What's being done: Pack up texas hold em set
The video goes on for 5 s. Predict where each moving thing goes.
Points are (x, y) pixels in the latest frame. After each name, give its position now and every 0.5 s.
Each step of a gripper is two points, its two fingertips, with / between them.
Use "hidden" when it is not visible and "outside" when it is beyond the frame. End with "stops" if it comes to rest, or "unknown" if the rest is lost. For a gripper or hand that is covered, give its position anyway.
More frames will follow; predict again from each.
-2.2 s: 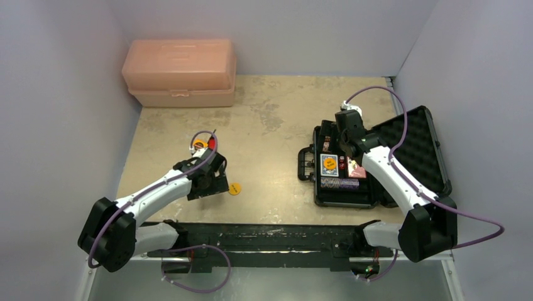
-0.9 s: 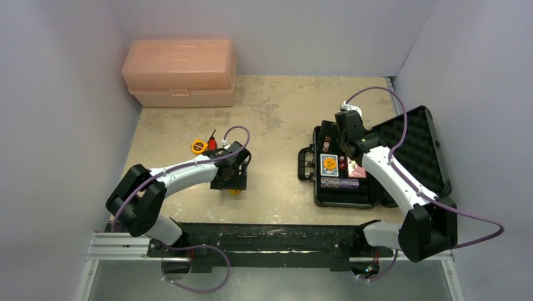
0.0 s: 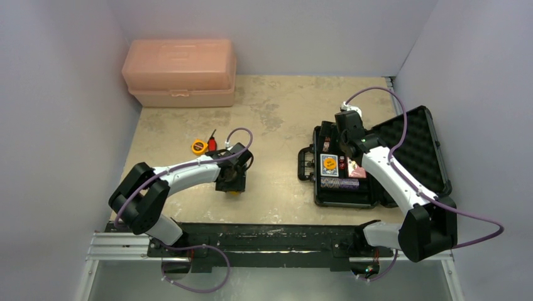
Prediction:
robot's left gripper: (228, 191)/(240, 191) (228, 191)/(242, 191) (229, 190)/(242, 191) (231, 190)/(241, 191) (232, 190)/(241, 191) (236, 184)/(246, 186) (243, 180)/(252, 184) (247, 182)/(256, 187) (250, 182)/(259, 187) (256, 182)/(263, 188) (258, 180)/(265, 187)
robot's right gripper: (320, 146)/(343, 151) (320, 146)/(343, 151) (320, 147)/(343, 151) (320, 147)/(343, 151) (319, 147)/(342, 152) (307, 147)/(328, 150) (296, 150)/(313, 152) (292, 154)/(307, 155) (289, 158)/(303, 157) (276, 169)/(288, 168) (272, 170)/(281, 171)

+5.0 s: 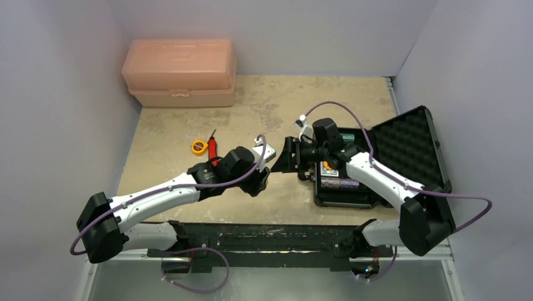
yellow round poker button: hidden hidden hidden hidden hidden hidden (263, 177) (268, 174) (281, 165) (312, 155) (345, 158)
robot's left gripper: (258, 180)/(265, 187) (259, 180)/(266, 187) (260, 180)/(267, 187) (260, 180)/(267, 187) (260, 180)/(267, 187) (260, 179)/(267, 186) (257, 174)/(272, 188) (251, 171)/(268, 187) (232, 150)/(254, 167) (216, 134)/(241, 150) (215, 136)/(239, 152)
robot's right gripper: (272, 170)/(282, 171) (268, 175)/(275, 176) (265, 178)/(270, 178) (264, 180)/(268, 181) (264, 181)/(264, 181) (264, 181)/(264, 181) (264, 181)/(264, 181) (267, 178)/(267, 178) (280, 166)/(280, 166) (313, 154)/(313, 154) (345, 158)/(345, 158)

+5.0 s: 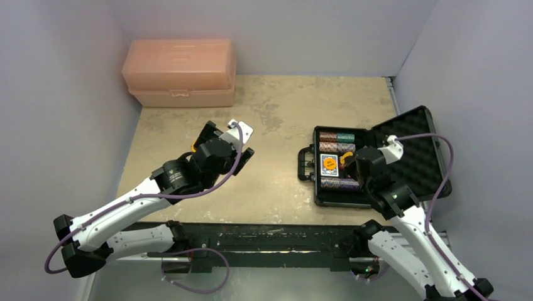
yellow round poker button: (347, 158) (353, 156) (359, 154) (363, 155) (362, 158) (359, 162) (357, 166) stops
robot's left gripper: (215, 136)/(239, 152) (216, 137)/(240, 153) (218, 138)/(240, 154) (218, 138)/(241, 155) (219, 139)/(241, 156) (219, 139)/(241, 156) (219, 139)/(241, 156) (219, 139)/(241, 157) (223, 142)/(244, 160) stops
robot's right gripper: (347, 158)/(347, 158) (356, 159)/(356, 159) (357, 156)/(357, 156) (371, 153)/(371, 153) (363, 156)/(363, 156) (357, 165)/(357, 165) (359, 165)/(359, 165) (359, 167)/(361, 171) (362, 158)/(368, 175) (366, 154)/(376, 174) (371, 134)/(384, 155)

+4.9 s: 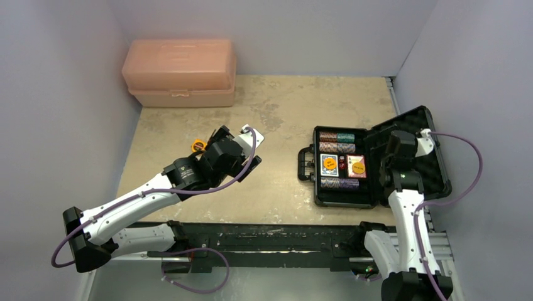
robot's left gripper: (225, 143)/(246, 162) (226, 144)/(246, 162) (226, 144)/(246, 162) (227, 145)/(247, 164) (229, 148)/(249, 167) (231, 150)/(250, 170) stops
robot's right gripper: (371, 137)/(383, 158) (386, 110)/(402, 131) (420, 99)/(434, 117) (436, 111)/(445, 126) (440, 127)/(445, 140) (440, 133)/(444, 144) (437, 137)/(440, 148) (439, 142)/(441, 148) (438, 143)/(438, 143) (432, 139)/(432, 140) (412, 135)/(412, 135)

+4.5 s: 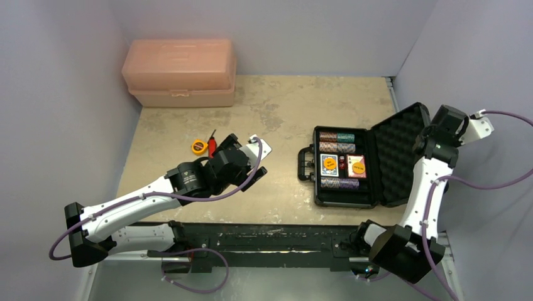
black poker case: (378, 159) (376, 157) (375, 156) (376, 157) (376, 157) (376, 157) (376, 157) (376, 157) (373, 156) (368, 154) (361, 153)
robot's right gripper: (432, 139)/(432, 139) (409, 136)/(409, 136) (388, 145)/(388, 145) (385, 133)/(393, 142) (418, 113)/(432, 132) (434, 124)/(443, 142) (433, 129)/(438, 141) (432, 132)/(435, 137) (428, 129)/(430, 132) (417, 121)/(419, 124) (406, 118)/(408, 120)

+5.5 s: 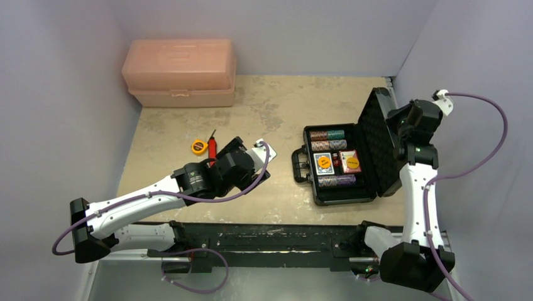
black poker case: (356, 152) (351, 153) (347, 153) (346, 153) (344, 155) (340, 160) stops
robot's left gripper: (236, 154)/(253, 174) (236, 154)/(253, 174) (236, 154)/(253, 174) (236, 154)/(253, 174) (236, 154)/(253, 174) (236, 154)/(253, 174) (236, 154)/(253, 174) (237, 152)/(255, 172) (237, 151)/(260, 165) (248, 161)/(264, 165) (269, 166)/(273, 167)
robot's right gripper: (390, 113)/(390, 113) (378, 112)/(378, 113) (360, 114)/(362, 115) (346, 106)/(360, 114) (357, 99)/(374, 106) (358, 105)/(373, 113) (340, 124)/(351, 129) (322, 136)/(330, 139) (318, 143)/(325, 145) (316, 144)/(320, 145) (316, 150)/(320, 151)

